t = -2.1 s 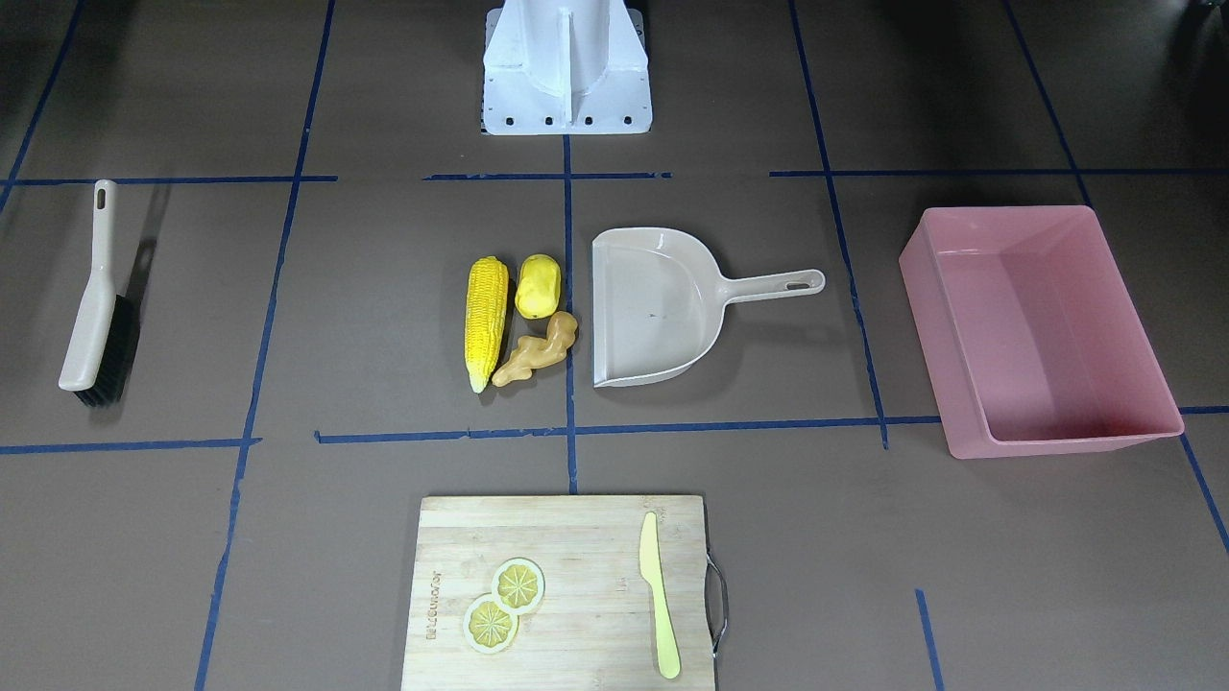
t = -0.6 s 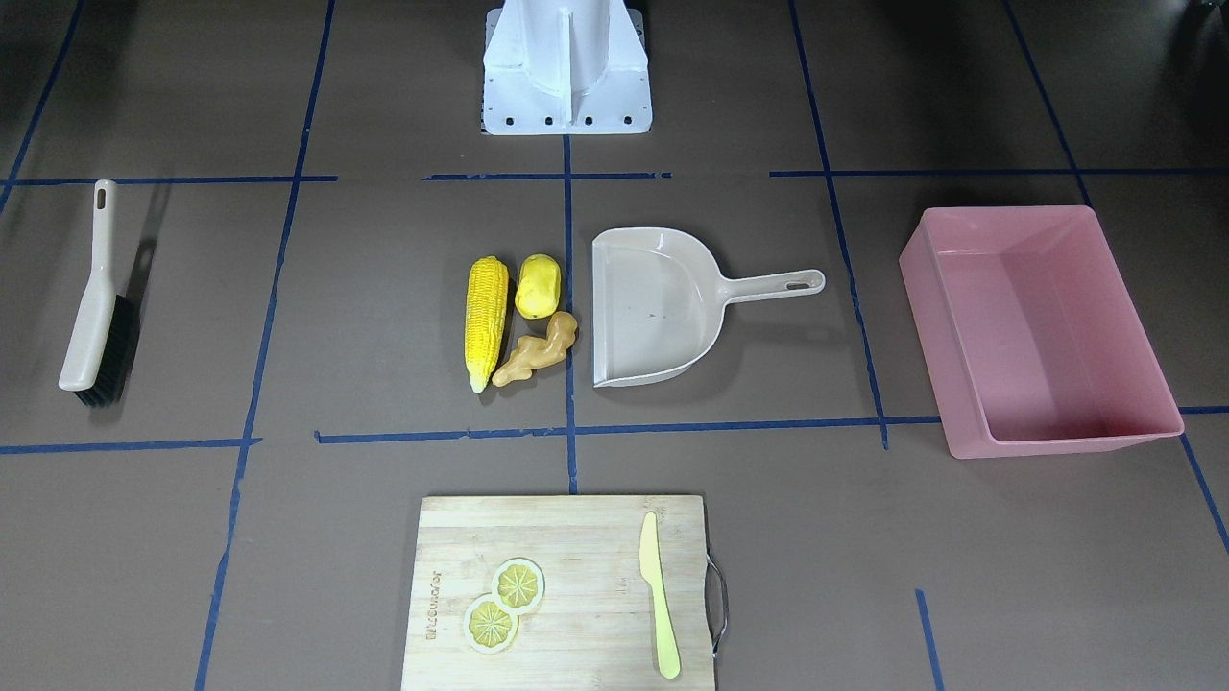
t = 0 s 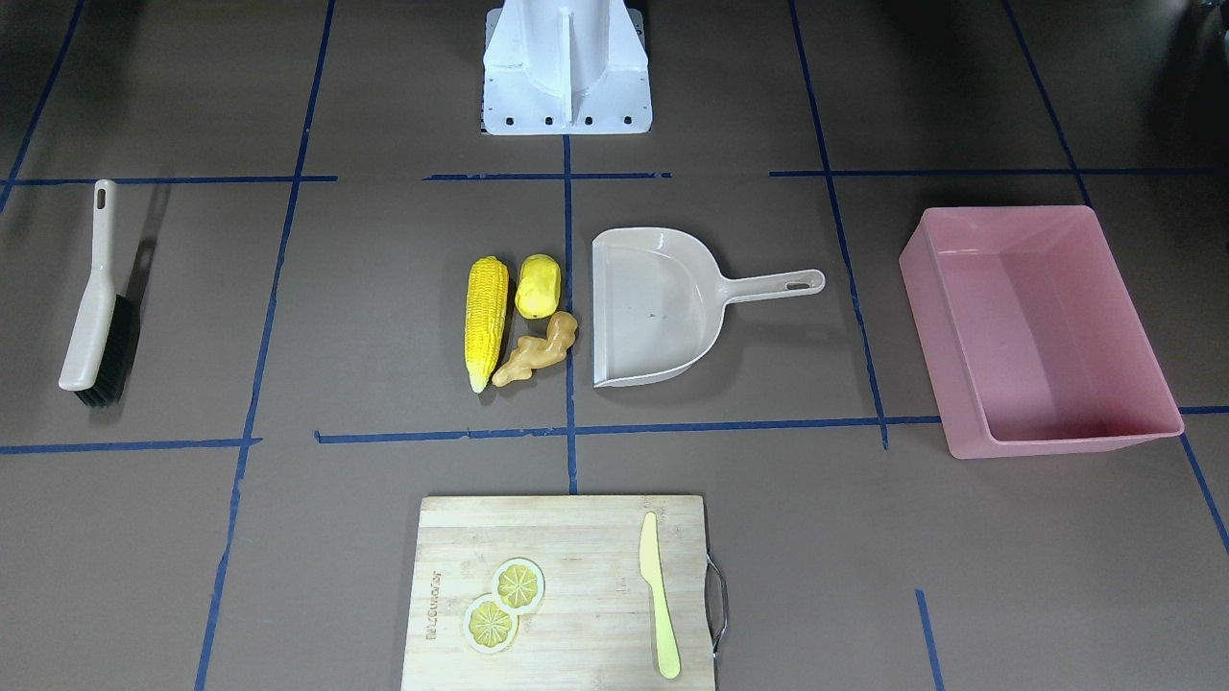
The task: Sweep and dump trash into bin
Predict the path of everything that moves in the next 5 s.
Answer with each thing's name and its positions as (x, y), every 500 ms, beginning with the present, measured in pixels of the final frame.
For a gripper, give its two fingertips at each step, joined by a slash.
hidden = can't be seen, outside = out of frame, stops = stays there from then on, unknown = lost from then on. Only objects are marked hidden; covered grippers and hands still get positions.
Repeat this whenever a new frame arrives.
robot's left gripper: outside (1221, 275)/(1137, 247) (1104, 294)/(1024, 250) (983, 299)/(914, 244) (946, 303)/(881, 246) (936, 303)/(872, 246) (936, 304)/(872, 247) (937, 306)/(874, 249) (938, 310)/(875, 254) (938, 312)/(875, 256) (947, 318)/(882, 263)
robot's right gripper: outside outside outside outside outside (93, 253)/(26, 252) (130, 247)/(64, 247) (147, 244)/(82, 244) (148, 247)/(92, 248) (148, 249)/(95, 249) (138, 252)/(112, 253)

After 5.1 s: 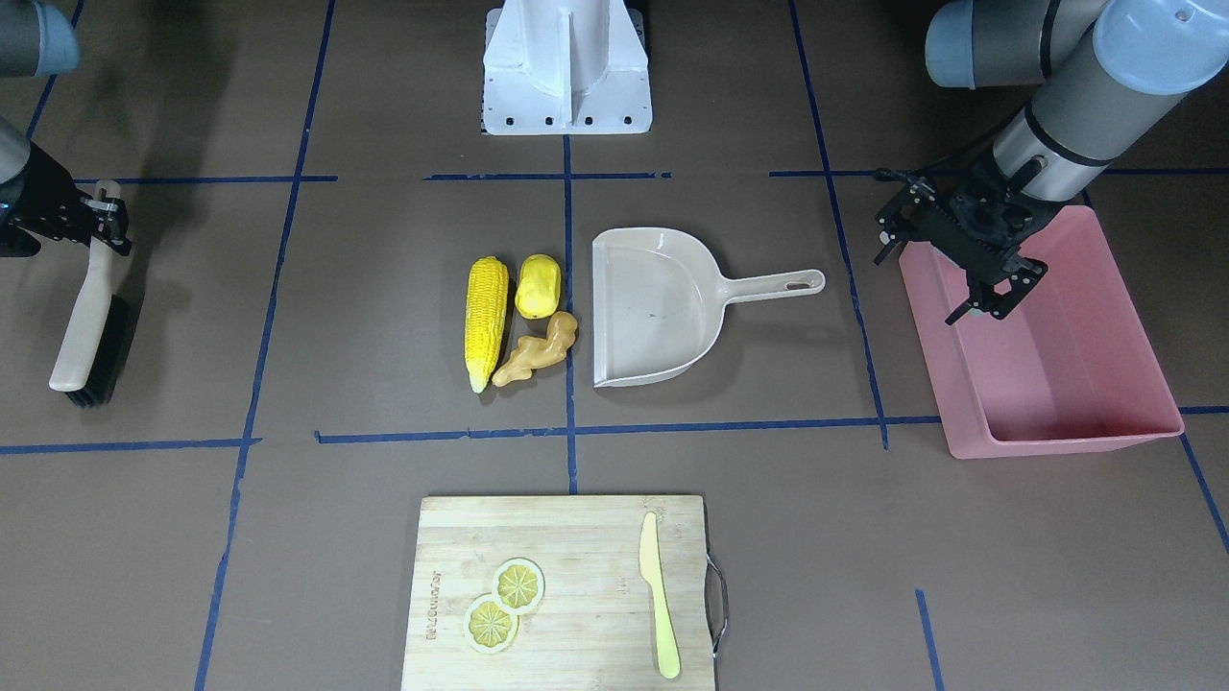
white hand brush with black bristles: (94, 315) (98, 306) (102, 297) (105, 288) (115, 286) (125, 283) (132, 281) (135, 279) (138, 277) (142, 276) (156, 274)
robot's left gripper: (948, 319)/(882, 264) (936, 317)/(873, 262) (915, 319)/(871, 254) (847, 301)/(824, 236) (781, 282)/(769, 219) (777, 310)/(765, 249) (778, 320)/(767, 260) (766, 312)/(757, 252) (773, 324)/(764, 265) (774, 321)/(766, 278) (776, 312)/(771, 292)
robot's right gripper: (134, 253)/(116, 253) (124, 249)/(105, 249) (128, 223)/(108, 222) (159, 217)/(138, 217) (176, 212)/(154, 212) (177, 212)/(156, 211) (182, 209)/(160, 208) (187, 205)/(165, 205) stops

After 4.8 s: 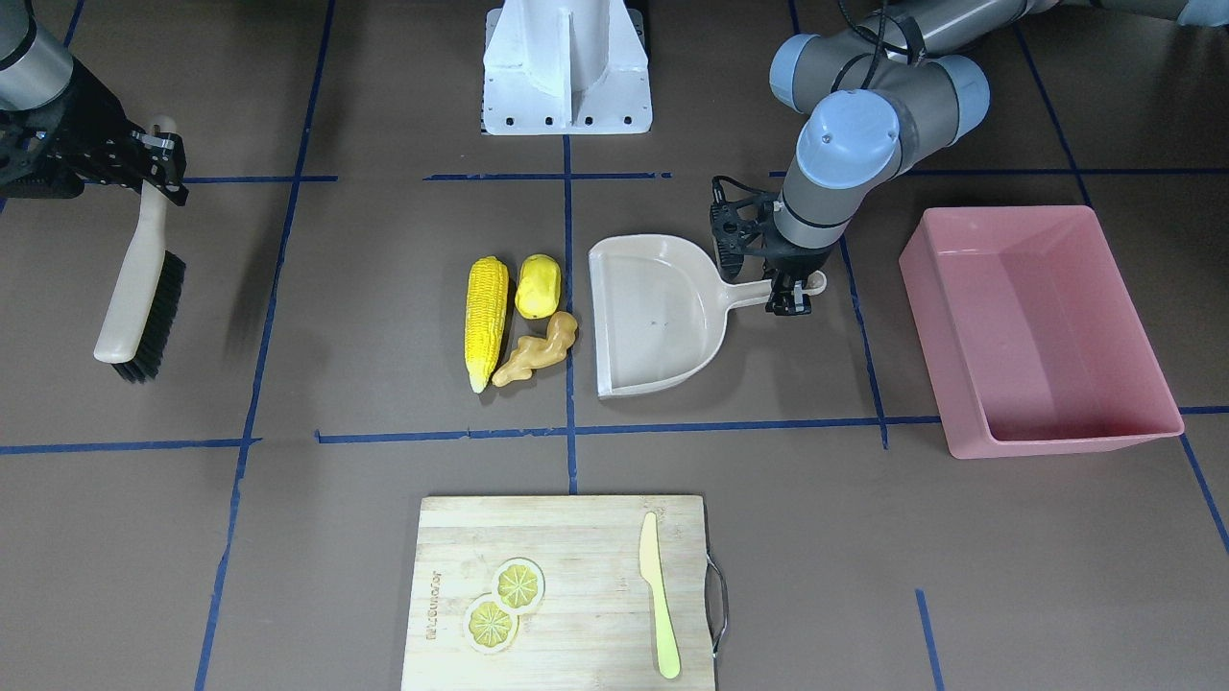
white hand brush with black bristles: (144, 274) (179, 274) (216, 277) (259, 286) (301, 294) (352, 301) (408, 307) (462, 312) (494, 306) (524, 302) (549, 304)
yellow corn cob: (486, 321) (486, 321) (486, 321) (486, 321) (486, 321) (487, 321) (488, 321) (492, 320) (521, 316) (549, 312) (573, 309)
small yellow potato: (538, 286) (538, 286) (538, 286) (538, 286) (538, 286) (538, 286) (538, 286) (540, 285) (558, 279) (578, 274) (599, 273)
tan ginger root: (538, 349) (538, 349) (538, 349) (538, 349) (538, 349) (539, 349) (540, 349) (543, 351) (559, 362) (577, 371) (605, 365)
robot's right gripper: (190, 203)/(169, 203) (206, 205)/(185, 205) (260, 203)/(239, 203) (312, 213)/(291, 214) (345, 232)/(324, 233) (377, 238)/(357, 239) (413, 241)/(393, 241) (469, 242)/(450, 243) (508, 236)/(489, 237) (527, 233)/(508, 234) (558, 245)/(539, 247)

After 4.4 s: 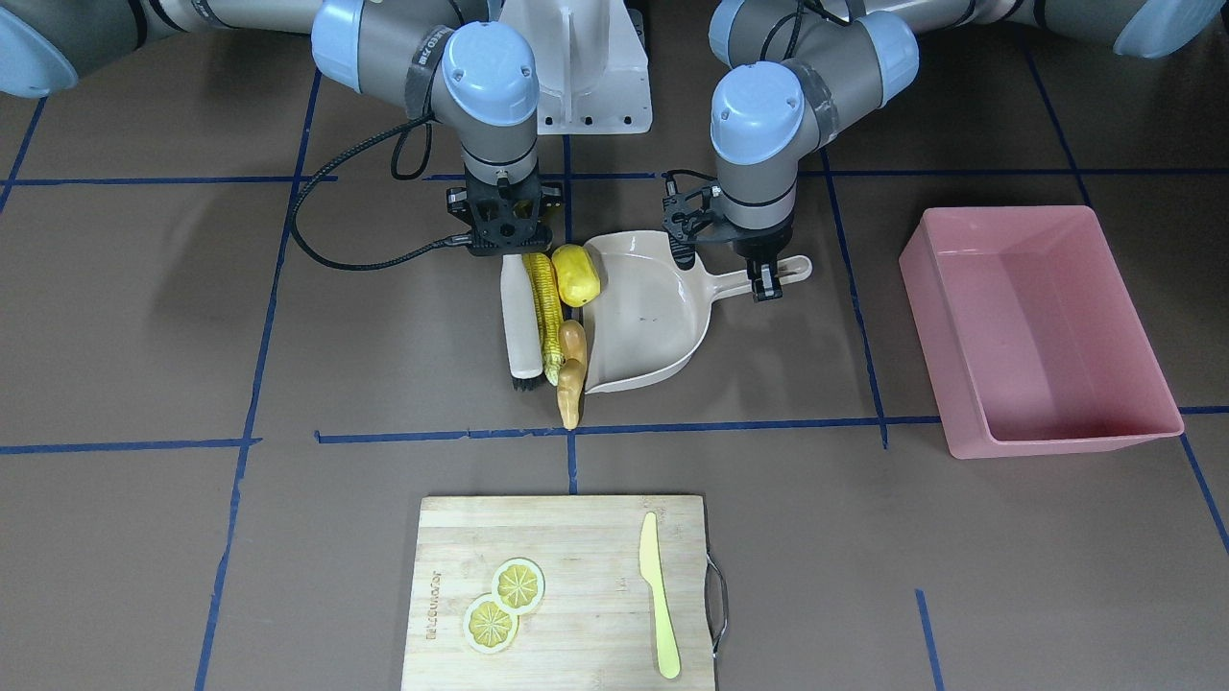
white hand brush with black bristles: (520, 301) (545, 303) (569, 305) (591, 304) (603, 292) (602, 290) (601, 288) (545, 286) (458, 284) (364, 280) (261, 276)
beige dustpan: (649, 307) (650, 308) (650, 308) (651, 309) (653, 308) (651, 305) (650, 301) (642, 289) (630, 272) (648, 265) (703, 270)
yellow corn cob: (545, 313) (569, 309) (593, 306) (613, 301) (622, 291) (621, 287) (621, 283) (611, 270) (596, 251) (612, 243) (668, 250)
small yellow potato: (574, 274) (596, 273) (617, 272) (637, 271) (651, 270) (650, 267) (649, 264) (642, 251) (632, 233) (647, 221) (693, 218)
tan ginger root: (572, 372) (601, 366) (629, 360) (654, 351) (666, 333) (667, 330) (668, 326) (663, 315) (655, 301) (682, 292) (751, 288)
robot's left gripper: (762, 298)/(758, 278) (764, 299)/(759, 279) (764, 300)/(759, 279) (764, 300)/(759, 279) (766, 300)/(761, 279) (770, 300)/(765, 279) (763, 298)/(759, 278) (747, 287)/(744, 266) (737, 276)/(734, 255) (742, 269)/(739, 246) (784, 254)/(773, 230)
robot's right gripper: (523, 233)/(504, 234) (552, 243)/(534, 245) (575, 245)/(556, 247) (589, 233)/(571, 236) (599, 221)/(581, 225) (605, 219)/(586, 223) (601, 222)/(582, 225) (587, 224)/(567, 227) (526, 214)/(504, 216) (389, 207)/(366, 207) (292, 198)/(267, 196)

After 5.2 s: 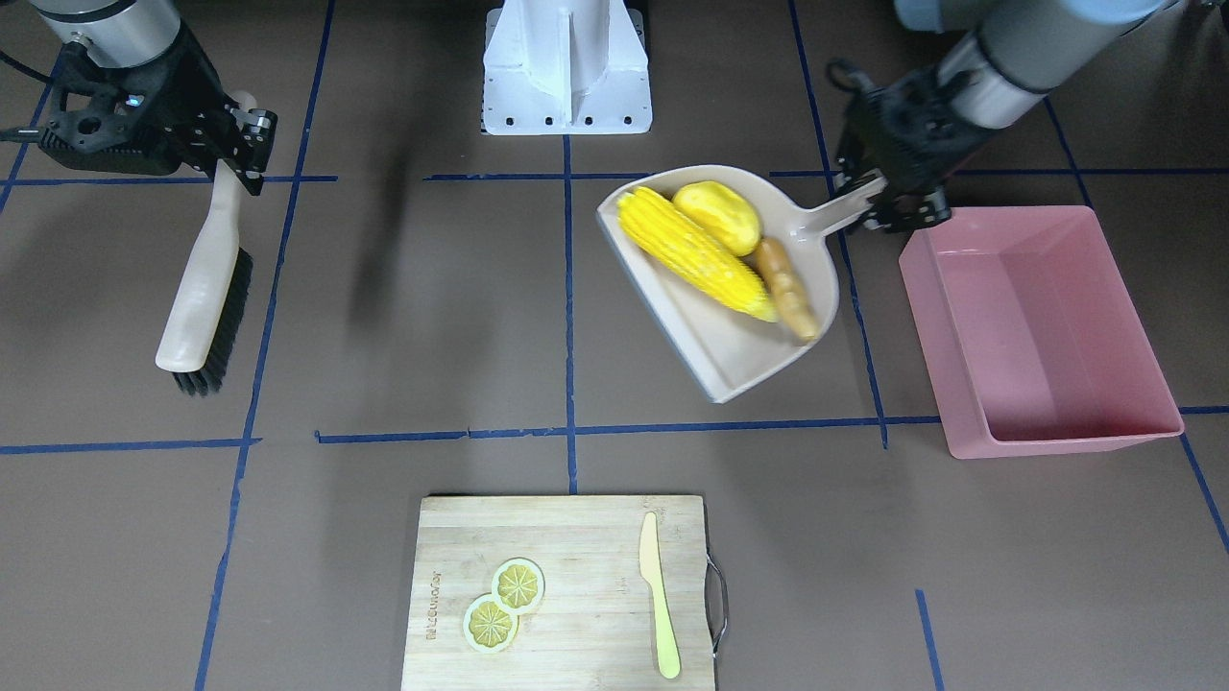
white hand brush with black bristles: (211, 274) (165, 263) (119, 252) (103, 252) (94, 254) (91, 263) (94, 271) (97, 273) (97, 281) (84, 306) (70, 313)
beige dustpan: (730, 273) (897, 258) (1063, 243) (1141, 232) (1195, 223) (1205, 209) (1194, 197) (1192, 191) (1184, 188) (1159, 196) (1131, 195)
yellow corn cob: (695, 253) (866, 244) (1037, 234) (1122, 232) (1184, 232) (1195, 223) (1137, 249) (1046, 320) (977, 370) (968, 363) (968, 363)
small yellow potato: (716, 217) (866, 200) (1015, 184) (1104, 183) (1177, 187) (1198, 178) (1138, 188) (1032, 228) (955, 260) (958, 268) (958, 271)
tan ginger root: (785, 286) (957, 260) (1128, 234) hidden hidden hidden hidden hidden (994, 303) stops
robot's left gripper: (844, 233)/(828, 210) (1010, 196)/(986, 175) (1110, 157)/(1084, 138) outside/(1215, 127) outside outside outside outside outside outside outside
robot's right gripper: (264, 195)/(240, 193) (226, 189)/(201, 187) (165, 176)/(141, 174) (138, 186)/(115, 185) (134, 185)/(112, 183) (134, 191)/(112, 190) (139, 206)/(118, 206) (139, 208)/(118, 208) (138, 212)/(117, 212) (129, 240)/(110, 240) (115, 251)/(97, 251)

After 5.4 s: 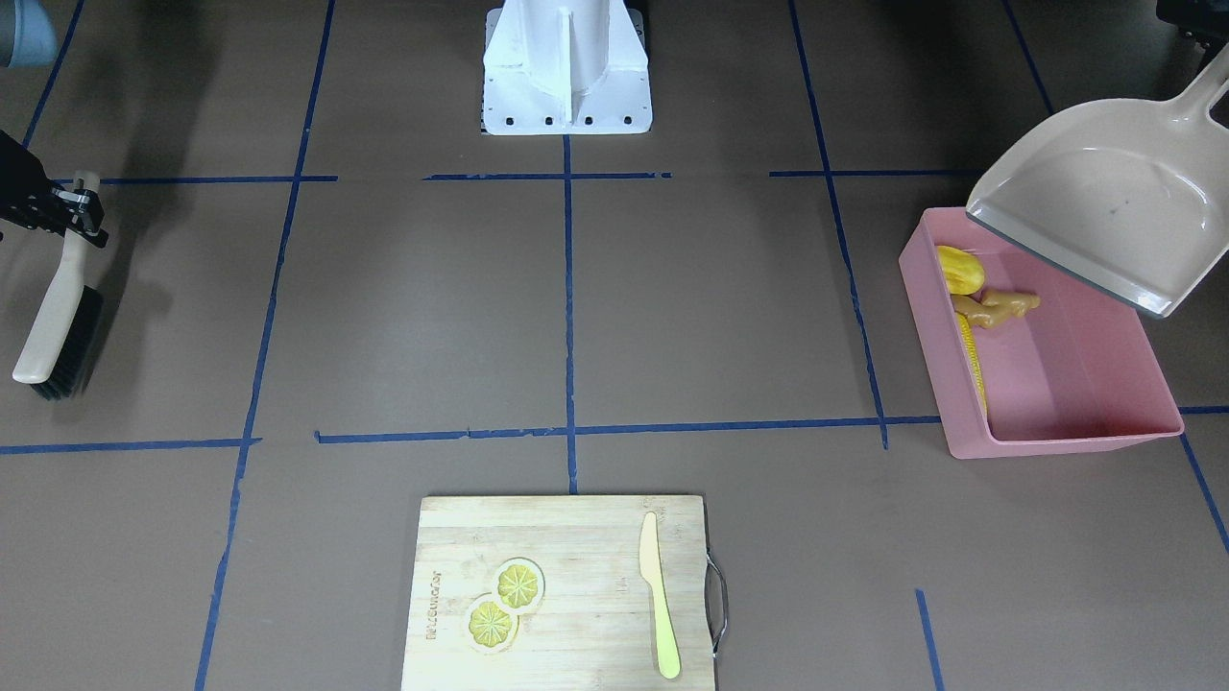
white hand brush with black bristles: (63, 309) (73, 310) (83, 311) stops
beige dustpan: (1112, 194) (1109, 194) (1105, 194) (1081, 195) (1030, 194) (936, 190) (823, 201) (754, 228) (708, 263) (684, 280) (674, 286)
robot's left gripper: outside/(1213, 70) outside/(1204, 71) outside/(1199, 72) (1222, 86)/(1190, 74) (1184, 100)/(1153, 86) (1081, 122)/(1057, 104) (963, 162)/(947, 141) (879, 206)/(868, 184) (833, 270)/(826, 248) (796, 274)/(792, 253) (785, 286)/(781, 266)
robot's right gripper: (111, 245)/(93, 244) (120, 245)/(102, 245) (128, 246)/(110, 246) (132, 245)/(109, 245) (144, 242)/(91, 243) (99, 251)/(33, 250) (39, 268)/outside (5, 273)/outside outside outside outside

